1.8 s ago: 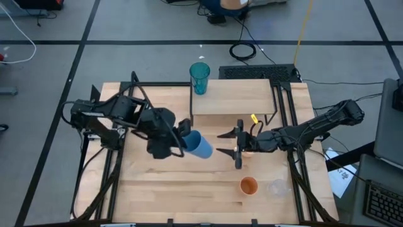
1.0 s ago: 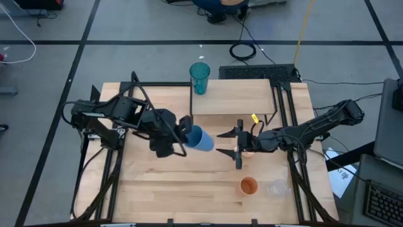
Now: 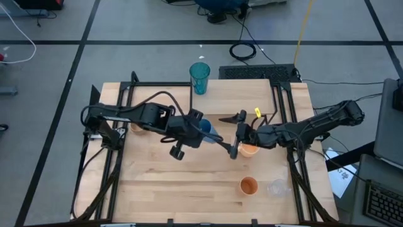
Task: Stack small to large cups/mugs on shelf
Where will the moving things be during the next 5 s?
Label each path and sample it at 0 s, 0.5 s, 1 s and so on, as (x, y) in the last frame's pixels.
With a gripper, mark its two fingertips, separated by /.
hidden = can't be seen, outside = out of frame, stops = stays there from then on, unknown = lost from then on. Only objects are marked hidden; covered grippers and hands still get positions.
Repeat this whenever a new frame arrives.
blue plastic cup: (206, 131) (207, 132) (209, 132) (210, 132) (215, 129) (222, 125) (226, 123) (223, 123) (220, 121) stops
robot's left gripper: (200, 137)/(200, 137) (201, 137)/(201, 137) (203, 140)/(203, 140) (206, 137)/(204, 141) (203, 123)/(201, 136) (193, 115)/(195, 127) (205, 123)/(206, 136) (208, 118)/(210, 137) (210, 116)/(210, 135) (215, 115)/(215, 133) (215, 118)/(215, 131)
robot's right gripper: (213, 140)/(219, 120) (209, 139)/(214, 121) (208, 141)/(210, 125) (208, 140)/(210, 125) (213, 138)/(214, 123) (223, 134)/(224, 118) (225, 133)/(226, 117) (220, 132)/(222, 116) (217, 131)/(219, 115) (215, 128)/(217, 113) (214, 127)/(216, 112)

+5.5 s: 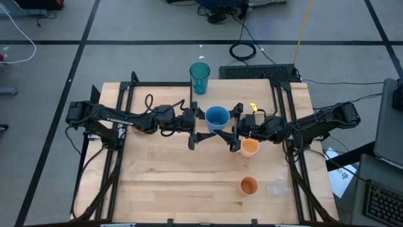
blue plastic cup: (217, 120) (218, 119) (218, 118) (219, 118) (219, 117) (219, 117) (220, 116) (222, 114) (227, 101) (233, 81) hidden
robot's left gripper: (216, 118)/(215, 134) (217, 119)/(217, 133) (217, 119)/(217, 133) (217, 116)/(217, 129) (216, 114)/(217, 128) (216, 114)/(217, 128) (216, 116)/(217, 129) (212, 108)/(215, 125) (204, 115)/(207, 127) (209, 134)/(210, 143) (212, 138)/(212, 145)
robot's right gripper: (214, 128)/(216, 113) (214, 127)/(216, 112) (217, 129)/(220, 110) (231, 126)/(235, 106) (221, 130)/(224, 109) (218, 129)/(220, 116) (219, 125)/(219, 124) (221, 123)/(221, 123) (224, 105)/(224, 105) (230, 82)/(230, 82) (229, 77)/(229, 77)

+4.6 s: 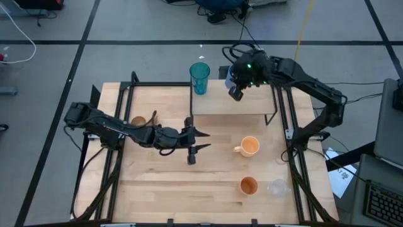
robot's right gripper: (231, 79)/(231, 79) (228, 77)/(228, 77) (225, 78)/(225, 78) (225, 79)/(225, 78) (225, 81)/(227, 80) (224, 82)/(226, 78) (226, 79)/(231, 73) (234, 89)/(238, 82) (237, 121)/(239, 112) (233, 144)/(235, 135) (241, 158)/(243, 149)

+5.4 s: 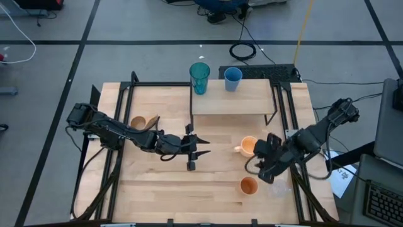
clear plastic mug: (278, 189) hidden hidden hidden hidden hidden hidden hidden hidden (259, 149) (249, 141)
robot's right gripper: (255, 166)/(257, 159) (263, 182)/(268, 177) (273, 193)/(281, 188) (272, 193)/(279, 189) (270, 191)/(277, 186) (269, 190)/(275, 186) (272, 188)/(272, 188) (274, 189)/(274, 189) (275, 181)/(275, 181) (270, 161)/(270, 161) (254, 146)/(254, 146)

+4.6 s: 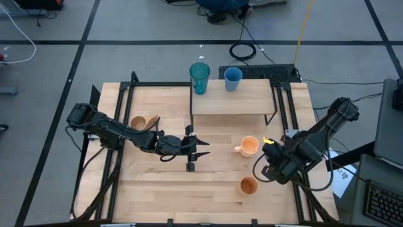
clear plastic mug: (259, 149) (247, 139) (235, 136) (231, 135) (234, 131) (236, 127) (237, 122) (237, 119) (250, 106) (264, 82) (256, 86)
robot's right gripper: (266, 157)/(266, 157) (252, 145)/(252, 145) (236, 148)/(236, 148) (235, 143)/(235, 143) (236, 143)/(236, 143) (239, 138)/(239, 138) (243, 131)/(243, 131) (241, 128)/(241, 128) (250, 115)/(250, 115) (262, 93)/(262, 93) (254, 97)/(254, 97)

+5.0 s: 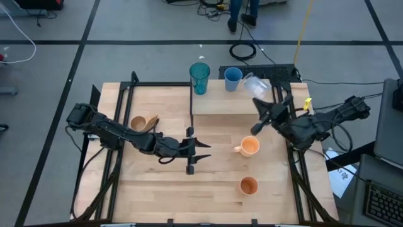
clear plastic mug: (256, 86) (261, 84) (262, 81) (262, 78) (261, 78) (260, 80) stops
robot's right gripper: (254, 97)/(254, 97) (256, 94)/(256, 94) (260, 85)/(260, 85) (254, 80)/(254, 80) (255, 80)/(255, 80) (255, 83)/(255, 83) (255, 85)/(256, 85) (253, 86)/(257, 83) (257, 84)/(263, 80) (253, 87)/(258, 81) (246, 102)/(250, 94)

